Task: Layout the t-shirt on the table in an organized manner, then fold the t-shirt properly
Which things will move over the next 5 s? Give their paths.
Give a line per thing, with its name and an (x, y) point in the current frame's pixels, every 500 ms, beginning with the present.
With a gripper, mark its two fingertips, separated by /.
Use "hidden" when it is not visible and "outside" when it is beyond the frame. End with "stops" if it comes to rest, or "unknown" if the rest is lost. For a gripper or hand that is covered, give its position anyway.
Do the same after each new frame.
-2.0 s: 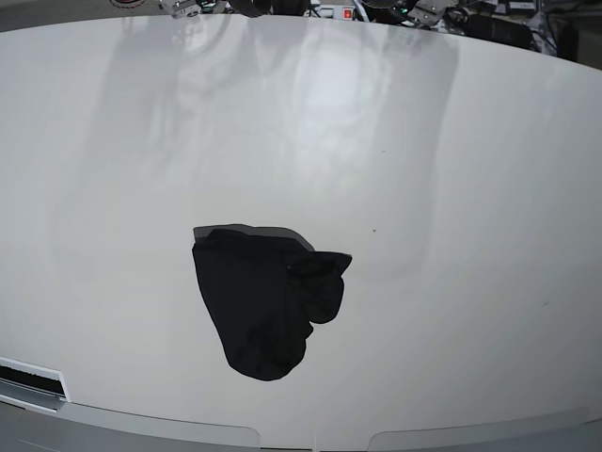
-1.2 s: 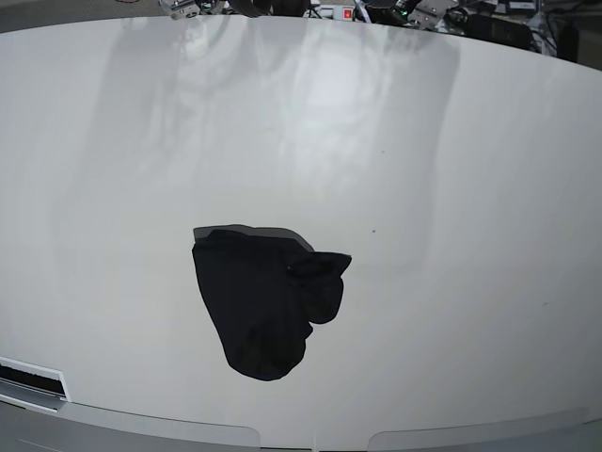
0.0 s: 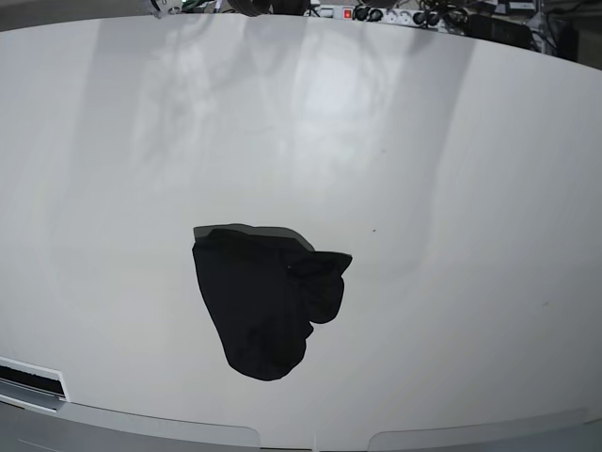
black t-shirt: (265, 296) (265, 296) (265, 296) (265, 296) (265, 296) (265, 296) (270, 308) (258, 316) (236, 288) (225, 277) (222, 278)
robot's left gripper: outside outside outside (445, 83)/(445, 83) (458, 191)/(458, 190) (414, 244)/(414, 244) (400, 274)/(400, 274) (410, 261)/(410, 260) stops
robot's right gripper: outside outside outside (157, 32)/(156, 33) (185, 218)/(183, 220) (243, 284)/(216, 301) (250, 310)/(245, 313) (260, 391)/(255, 394) (189, 348)/(165, 355) (278, 279)/(250, 302) (266, 253)/(236, 270)

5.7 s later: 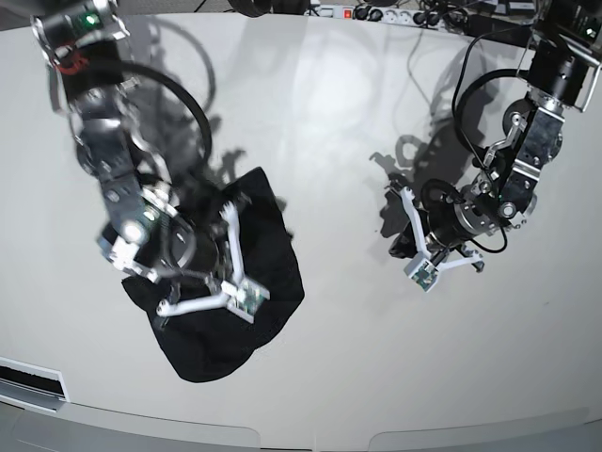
black t-shirt: (218, 280) (210, 274) (203, 268) (198, 264) (196, 261) (196, 261) (196, 263) (195, 269) (194, 274) (193, 274) (191, 279)
robot's left gripper: (412, 260)/(412, 259) (412, 260)/(412, 259) (411, 259)/(411, 259) (361, 270)/(332, 260) (321, 233)/(294, 242) (336, 225)/(310, 235) (283, 207)/(263, 211) (281, 234)/(280, 234) (289, 233)/(288, 233) (289, 233)/(288, 232) (312, 275)/(311, 275)
robot's right gripper: (241, 286)/(240, 287) (118, 257)/(117, 259) (95, 280)/(72, 298) (115, 255)/(93, 274) (117, 247)/(95, 266) (124, 246)/(102, 264) (126, 247)/(103, 266) (161, 200)/(140, 222) (208, 141)/(181, 169) (175, 154)/(146, 175) (119, 191)/(116, 194)

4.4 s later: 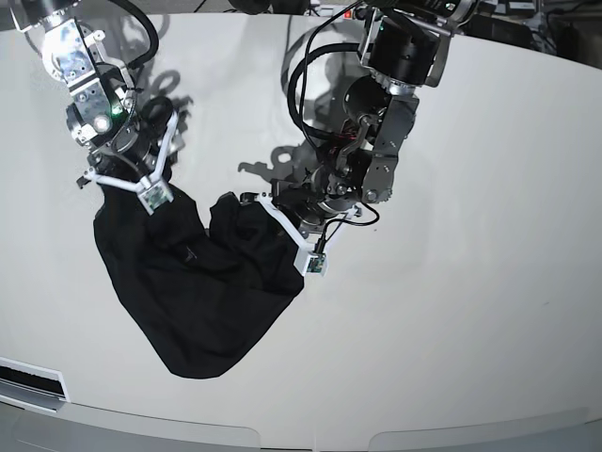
black t-shirt: (193, 273) (191, 278) (214, 285) (230, 279) (259, 288) (274, 326) (267, 344) (255, 336) (255, 310) (259, 266) (264, 265)
robot's left gripper: (289, 233)/(288, 233) (297, 246)/(296, 245) (391, 303)/(389, 302) (413, 301)/(412, 301) (493, 380)/(492, 379) outside outside outside (448, 421)/(448, 421) (432, 241)/(432, 240) (439, 256)/(438, 256)
robot's right gripper: (173, 151)/(142, 172) (131, 172)/(128, 174) (87, 223)/(84, 226) (87, 228)/(86, 230) (19, 277)/(17, 278) (16, 369)/(15, 369) outside outside (45, 311)/(44, 312) (82, 170)/(81, 172) (70, 218)/(69, 220)

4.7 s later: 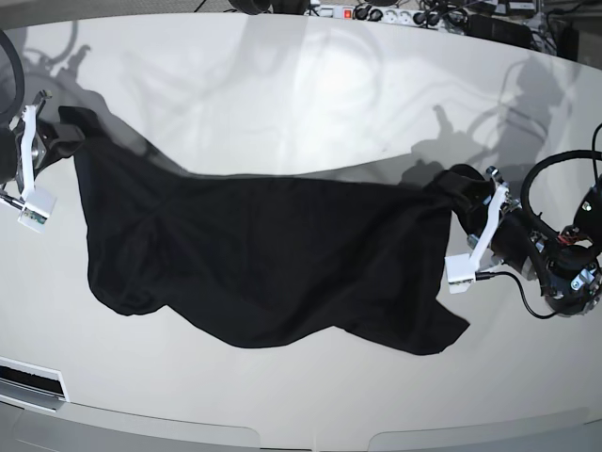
black t-shirt: (265, 250) (263, 274) (261, 298) (285, 269) (252, 352) (245, 339) (248, 294) (245, 253) (241, 225) (242, 216) (244, 217)
robot's left gripper: (443, 191)/(443, 190) outside outside (427, 200)/(427, 199) outside (464, 381)/(464, 381) (461, 233)/(461, 232) (444, 175)/(444, 174) (471, 147)/(471, 147) (480, 116)/(477, 107) (519, 251)/(508, 231)
robot's right gripper: (83, 145)/(82, 146) outside (39, 306)/(38, 307) (90, 155)/(90, 156) outside (32, 261)/(31, 262) (69, 164)/(68, 165) (70, 92)/(69, 93) (72, 42)/(71, 43) (82, 29)/(64, 50) (59, 84)/(38, 115)

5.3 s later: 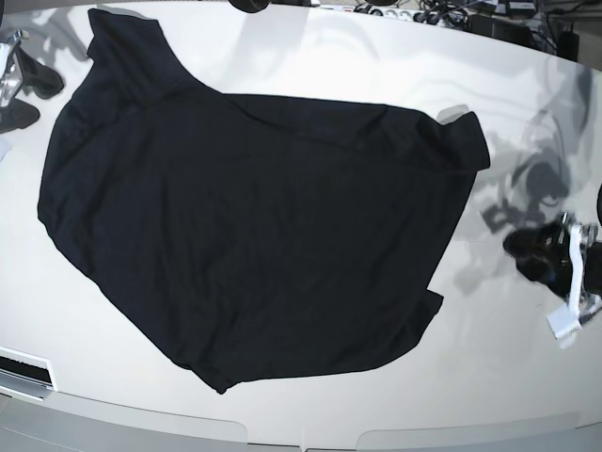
robot's left gripper: (527, 276)/(514, 258) (450, 214)/(450, 214) (450, 274)/(450, 274) (449, 334)/(448, 334) (438, 325)/(438, 325) (447, 299)/(447, 299) (479, 299)/(479, 298) (473, 306)/(473, 306) (446, 309)/(446, 309) (491, 296)/(491, 296) (522, 336)/(522, 336)
robot's right gripper: (65, 89)/(44, 120) (78, 130)/(77, 131) (124, 163)/(123, 164) (125, 157)/(124, 158) (125, 158)/(124, 159) (124, 157)/(123, 158) (124, 154)/(123, 155) (124, 154)/(123, 155) (121, 153)/(120, 154) (121, 152)/(120, 153) (132, 152)/(130, 153)

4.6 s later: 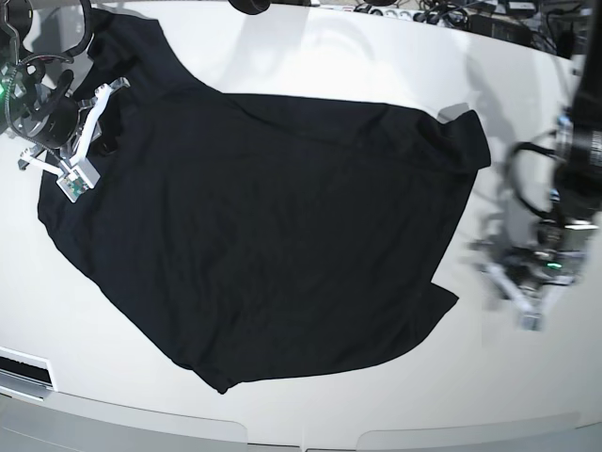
black t-shirt: (245, 218) (245, 218) (245, 219) (238, 219) (231, 220) (240, 220) (274, 221) (288, 222) (293, 223) stops
robot's left gripper: (516, 300)/(515, 300) (520, 332)/(519, 332) (500, 244)/(483, 253) (404, 229)/(394, 232) (326, 248)/(322, 247) (378, 252)/(374, 250) (444, 262)/(439, 260) (462, 257)/(434, 245) (511, 318)/(482, 305) (498, 297)/(498, 297) (498, 263)/(498, 263)
robot's right gripper: (121, 151)/(120, 152) (135, 150)/(125, 157) (138, 148)/(119, 162) stops

